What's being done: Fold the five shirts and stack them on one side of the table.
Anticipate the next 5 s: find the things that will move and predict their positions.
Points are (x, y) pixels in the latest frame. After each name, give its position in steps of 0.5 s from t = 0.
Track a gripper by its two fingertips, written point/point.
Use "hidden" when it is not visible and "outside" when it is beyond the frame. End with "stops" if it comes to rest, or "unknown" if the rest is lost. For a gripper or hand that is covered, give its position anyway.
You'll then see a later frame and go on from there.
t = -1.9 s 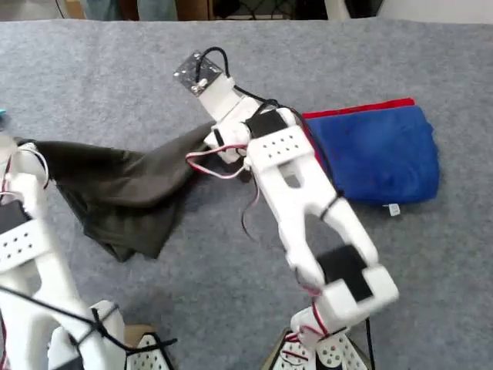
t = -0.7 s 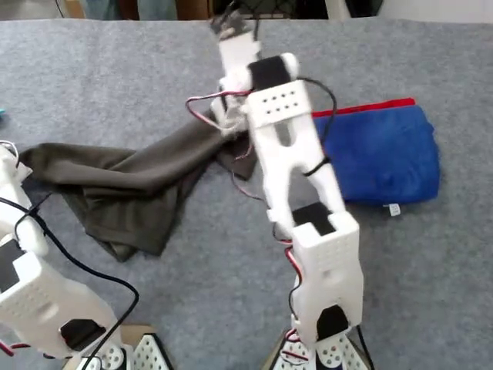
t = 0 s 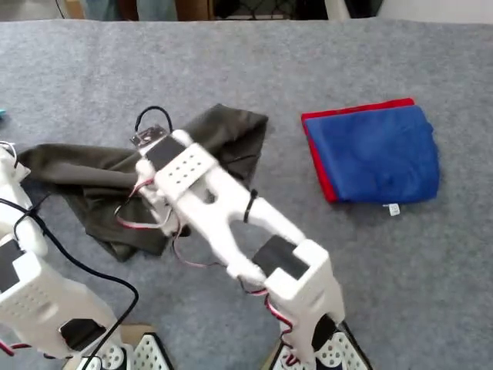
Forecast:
dark olive T-shirt: (148, 176) (148, 176) (148, 176) (148, 176) (149, 177) (153, 181) stops
right gripper: (168, 236)/(188, 230) (143, 247)/(167, 237) (148, 247)/(163, 240) (154, 247)/(164, 242) (166, 246)/(172, 243) (202, 244)/(208, 241) (233, 240)/(240, 237) (222, 234)/(252, 222) (232, 230)/(263, 217) (220, 230)/(250, 217) (185, 236)/(209, 225)

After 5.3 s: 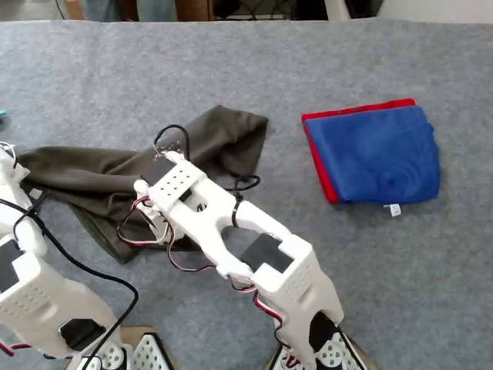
dark olive T-shirt: (155, 183) (155, 183) (155, 183) (153, 182) (153, 182) (153, 182) (142, 176) (165, 126) (206, 109) (243, 182) (272, 234)
left gripper: (18, 158)/(23, 161) (18, 158)/(23, 161) (18, 158)/(23, 161) (18, 158)/(23, 161) (18, 158)/(23, 161) (18, 158)/(23, 161) (11, 136)/(17, 139) outside outside outside (0, 251)/(4, 256)
right gripper: (170, 239)/(194, 228) (175, 238)/(197, 228) (183, 237)/(202, 228) (176, 240)/(183, 237) (176, 240)/(181, 237) (176, 240)/(181, 237) (194, 192)/(200, 188) (254, 54)/(265, 53) (374, 8)/(400, 8) (433, 48)/(453, 50) (442, 76)/(460, 78)

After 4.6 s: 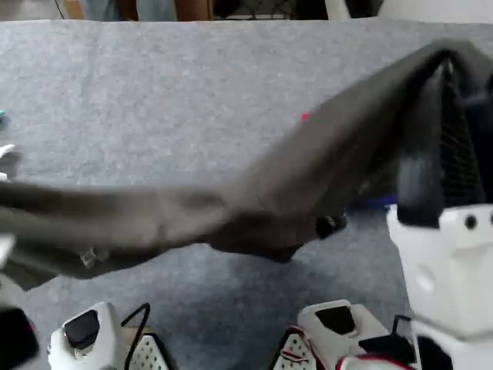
dark olive T-shirt: (250, 197) (277, 243) (249, 176) (247, 177) (221, 187) (182, 153) (177, 147) (180, 154) (183, 176) (181, 180) (177, 186)
left gripper: outside (0, 251)/(4, 256) (0, 208)/(2, 215) (0, 210)/(2, 216) (0, 191)/(3, 197) (6, 115)/(13, 116) (23, 100)/(30, 101) (43, 111)/(50, 112) (64, 154)/(70, 154) (64, 188)/(70, 188) (52, 210)/(58, 210)
right gripper: (445, 55)/(464, 59) (441, 81)/(459, 83) (424, 12)/(443, 14) (422, 7)/(444, 7) (347, 10)/(368, 9) (276, 1)/(289, 1) (262, 7)/(271, 6) (259, 34)/(267, 32) (258, 123)/(264, 121) (273, 171)/(279, 168) (280, 208)/(287, 205)

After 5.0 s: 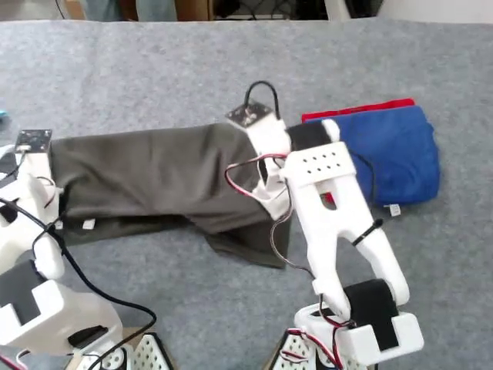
left gripper: (52, 210)/(58, 210) (59, 211)/(65, 211) (59, 214)/(65, 214) (59, 217)/(65, 217) (59, 220)/(65, 220) (53, 219)/(67, 220) (35, 220)/(64, 219) (33, 193)/(60, 187) (45, 177)/(67, 172) (49, 180)/(67, 176) (60, 195)/(80, 192)
right gripper: (280, 208)/(287, 205) (285, 220)/(291, 217) (286, 231)/(292, 228) (288, 241)/(294, 238) (289, 251)/(295, 248) (282, 258)/(292, 253) (280, 240)/(304, 229) (268, 186)/(293, 177) (266, 148)/(285, 143) (272, 132)/(289, 129) (275, 134)/(293, 130)

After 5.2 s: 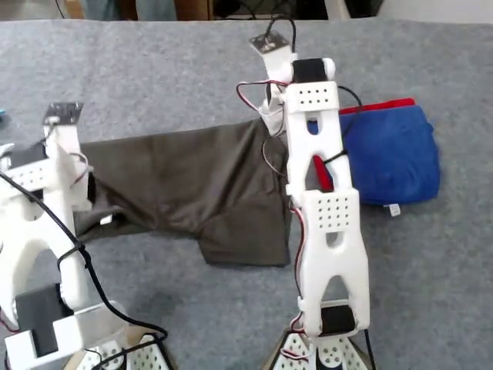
left gripper: (68, 205)/(89, 202) (65, 213)/(85, 209) (62, 220)/(82, 215) (59, 228)/(78, 222) (52, 224)/(69, 220) (45, 220)/(60, 217) (48, 216)/(63, 213) (50, 214)/(66, 211) (59, 218)/(66, 216) (55, 224)/(62, 222) (53, 230)/(59, 228)
right gripper: (276, 138)/(293, 134) (273, 141)/(291, 137) (271, 144)/(288, 140) (269, 147)/(286, 143) stops

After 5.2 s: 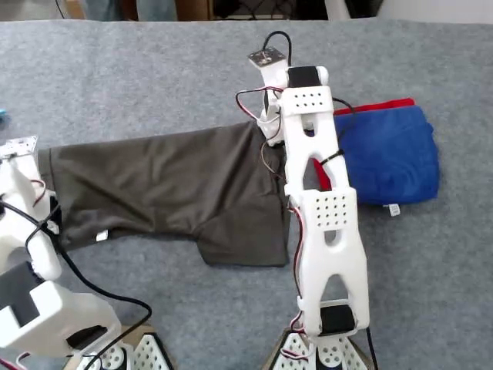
left gripper: (52, 233)/(59, 231) (58, 218)/(67, 216) (86, 244)/(94, 242) (65, 235)/(81, 233) (65, 190)/(87, 185) (63, 173)/(83, 168) (60, 163)/(77, 158) (56, 171)/(76, 167) (72, 219)/(92, 216) (75, 224)/(95, 221) (78, 230)/(97, 226)
right gripper: (274, 148)/(291, 144) (258, 148)/(272, 145) (272, 141)/(280, 139) (276, 142)/(285, 140) (278, 127)/(294, 124) (277, 130)/(294, 127) (275, 136)/(293, 133) (281, 132)/(300, 128) (268, 163)/(288, 158) (270, 167)/(289, 162) (271, 170)/(291, 165)

